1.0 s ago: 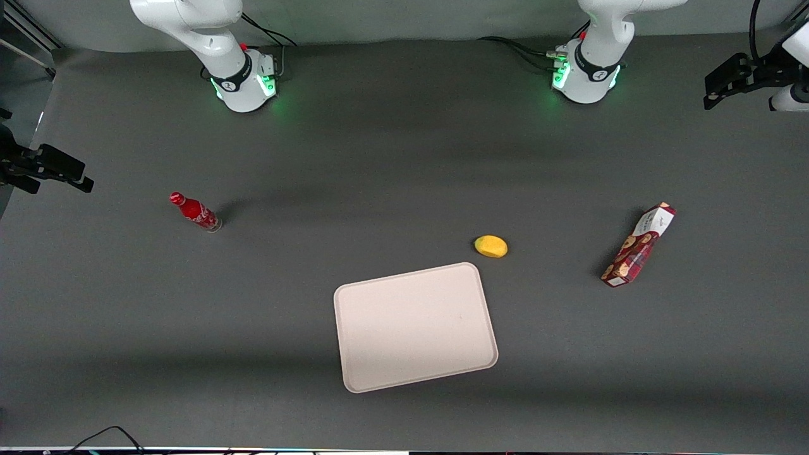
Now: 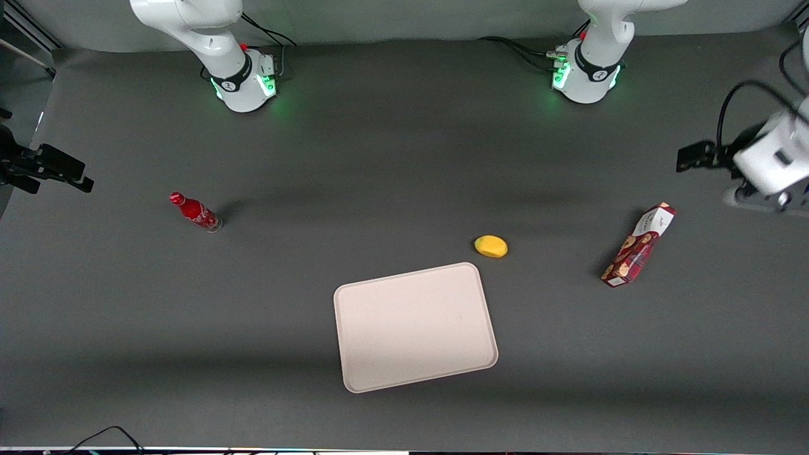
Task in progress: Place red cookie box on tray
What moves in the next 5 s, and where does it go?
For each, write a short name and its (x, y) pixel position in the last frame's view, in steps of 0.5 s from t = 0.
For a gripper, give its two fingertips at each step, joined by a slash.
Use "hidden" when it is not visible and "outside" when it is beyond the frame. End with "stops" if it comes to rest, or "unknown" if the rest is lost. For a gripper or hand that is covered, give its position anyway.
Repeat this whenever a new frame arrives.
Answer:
red cookie box: (638, 244) (638, 244) (638, 244) (645, 243) (653, 243) (629, 240) (552, 250) (507, 276) (488, 292) (478, 298) (474, 301)
gripper: (678, 168)/(729, 174) (655, 215)/(691, 232) (630, 233)/(662, 250) (626, 244)/(642, 252) (640, 245)/(645, 247) (629, 244)/(635, 244) (544, 242)/(550, 241) (490, 284)/(495, 283) (480, 295)/(484, 294) (471, 301)/(478, 300) (481, 309)/(513, 302)

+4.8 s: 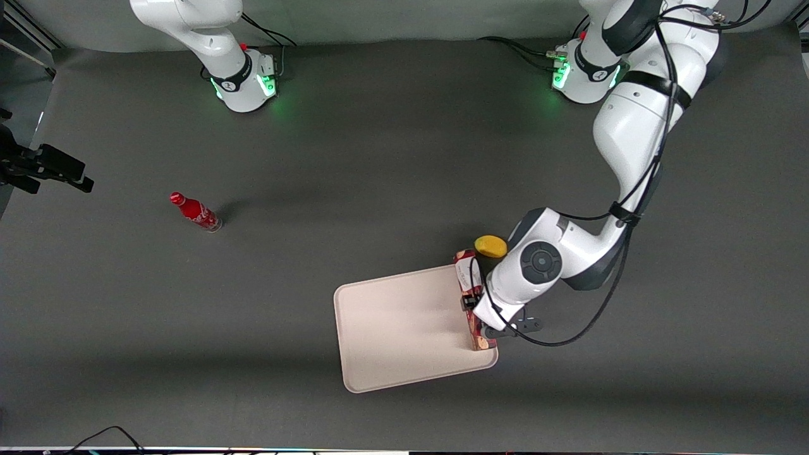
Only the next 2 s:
gripper: (470, 308)/(493, 304) (501, 301)/(538, 290) (585, 255)/(630, 247) (672, 201)/(723, 200) (696, 154)/(747, 154)

